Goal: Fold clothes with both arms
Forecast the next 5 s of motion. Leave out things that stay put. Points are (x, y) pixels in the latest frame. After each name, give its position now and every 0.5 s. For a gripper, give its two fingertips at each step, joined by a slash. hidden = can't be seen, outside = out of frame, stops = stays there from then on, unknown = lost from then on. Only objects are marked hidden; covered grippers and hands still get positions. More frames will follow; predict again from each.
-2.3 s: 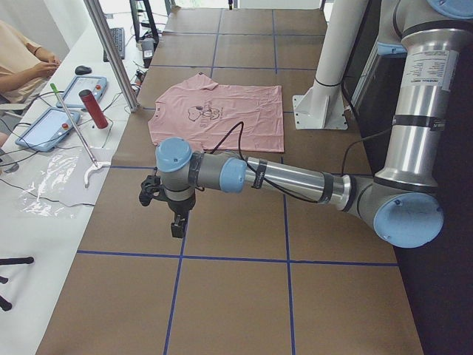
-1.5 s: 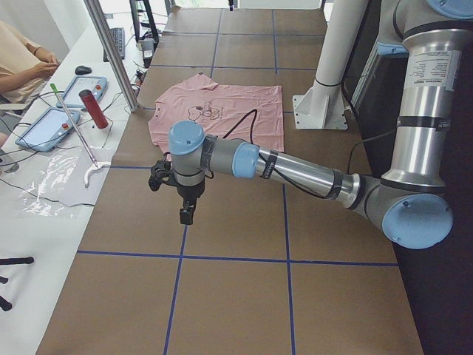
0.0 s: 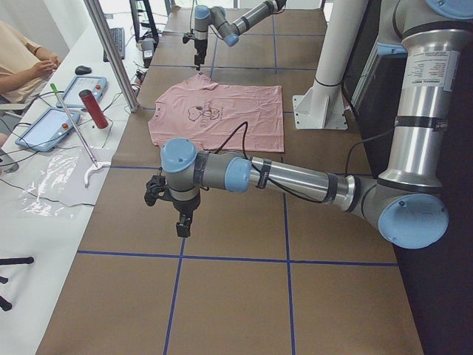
robot's left gripper: (187, 234)/(194, 209) (186, 234)/(193, 209) (186, 234)/(193, 209) (186, 234)/(193, 209) (187, 233)/(195, 208) (187, 228)/(194, 204) (186, 202)/(194, 179) (180, 173)/(186, 154) (175, 165)/(179, 148) (176, 167)/(179, 154) (175, 169)/(177, 159)
robot's right gripper: (199, 71)/(203, 65) (198, 76)/(202, 71) (199, 77)/(202, 73) (200, 76)/(200, 76) (197, 85)/(197, 85) (191, 94)/(192, 93) (186, 95)/(191, 90) (193, 85)/(200, 82) (209, 75)/(215, 73) stops

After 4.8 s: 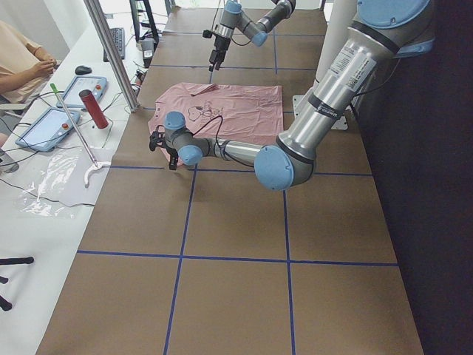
robot's left gripper: (175, 169)/(178, 158) (175, 166)/(176, 163) (174, 156)/(174, 156) (180, 135)/(180, 135) (180, 128)/(180, 128) (180, 127)/(180, 126) (189, 128)/(189, 112) (205, 125)/(205, 108) (216, 125)/(215, 107) stops
robot's right gripper: (211, 73)/(217, 71) (211, 73)/(217, 71) (211, 72)/(216, 71) (210, 72)/(216, 71) (211, 72)/(216, 71) (211, 72)/(217, 71) (216, 76)/(223, 75) (245, 87)/(251, 84) (269, 88)/(274, 85) (276, 89)/(282, 85) (277, 89)/(283, 85)

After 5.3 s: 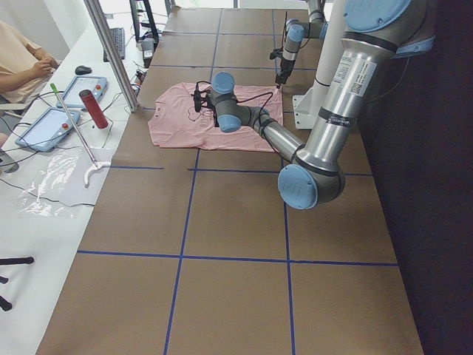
robot's left gripper: (216, 124)/(215, 106) (216, 124)/(215, 106) (216, 124)/(215, 106) (227, 119)/(224, 101) (260, 133)/(255, 117) (279, 141)/(272, 128) (283, 148)/(276, 138) (283, 151)/(276, 141) (283, 152)/(276, 143) (283, 154)/(278, 146) (283, 153)/(279, 148)

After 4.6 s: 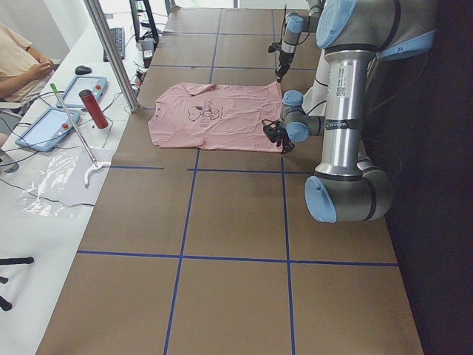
pink printed T-shirt: (218, 118) (219, 116) (221, 115) (220, 115) (213, 115) (206, 116) (200, 117) (195, 117) stops
robot's left gripper: (284, 154)/(278, 146) (283, 152)/(280, 149) (285, 144)/(285, 144) (290, 134)/(290, 134) (268, 121)/(268, 121) (222, 127)/(222, 127) (184, 137)/(184, 137) (172, 141)/(172, 141) stops
robot's right gripper: (279, 83)/(279, 83) (279, 83)/(279, 83) (279, 81)/(279, 81) (281, 71)/(281, 71) (263, 70)/(263, 70) (224, 72)/(224, 72) (196, 74)/(196, 74) (187, 81)/(187, 81) (186, 82)/(187, 82) (184, 79)/(184, 79) (183, 78)/(184, 78)

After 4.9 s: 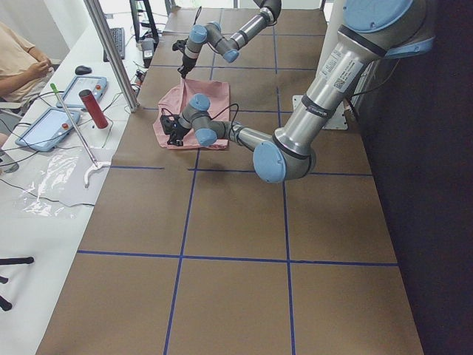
pink printed T-shirt: (194, 116) (193, 116) (193, 117) (193, 117) (193, 117) (193, 117) (193, 117) (195, 116) (205, 110) (215, 105) (229, 102)
robot's left gripper: (170, 144)/(170, 144) (170, 144)/(170, 144) (171, 144)/(169, 138) (178, 141)/(176, 124) (180, 140)/(177, 122) (181, 140)/(177, 122) (181, 140)/(177, 122) (181, 140)/(178, 122) (181, 139)/(178, 121) (181, 137)/(178, 119) (183, 132)/(180, 114)
robot's right gripper: (184, 79)/(184, 79) (182, 78)/(183, 78) (180, 80)/(185, 76) (196, 79)/(205, 74) (223, 83)/(231, 78) (223, 86)/(230, 82) (222, 87)/(229, 83) (223, 87)/(229, 83) (227, 85)/(227, 85) (244, 79)/(244, 79) (277, 73)/(277, 73)

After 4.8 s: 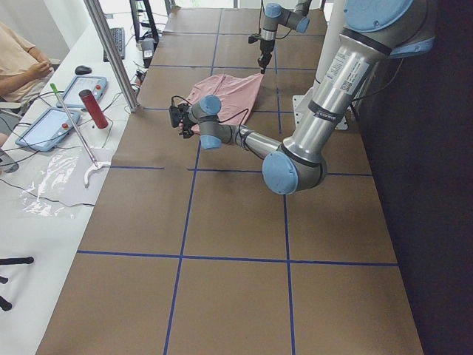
pink printed T-shirt: (221, 102) (239, 102) (245, 101) (245, 101) (245, 101) (245, 101) (245, 101) (244, 101) (240, 102) (233, 105) (225, 109)
robot's left gripper: (181, 135)/(178, 117) (190, 125)/(187, 108) (215, 114)/(210, 98) (241, 129)/(235, 114) (249, 139)/(243, 127) (249, 139)/(244, 129) (246, 137)/(243, 132) (243, 134)/(243, 134) (231, 132)/(231, 132) (192, 121)/(192, 121) (170, 125)/(169, 125)
robot's right gripper: (260, 75)/(260, 75) (292, 75)/(293, 75) (278, 72)/(284, 69) (250, 58)/(259, 57) (244, 59)/(251, 57) (243, 60)/(250, 58) (242, 61)/(249, 59) (242, 62)/(249, 59) stops

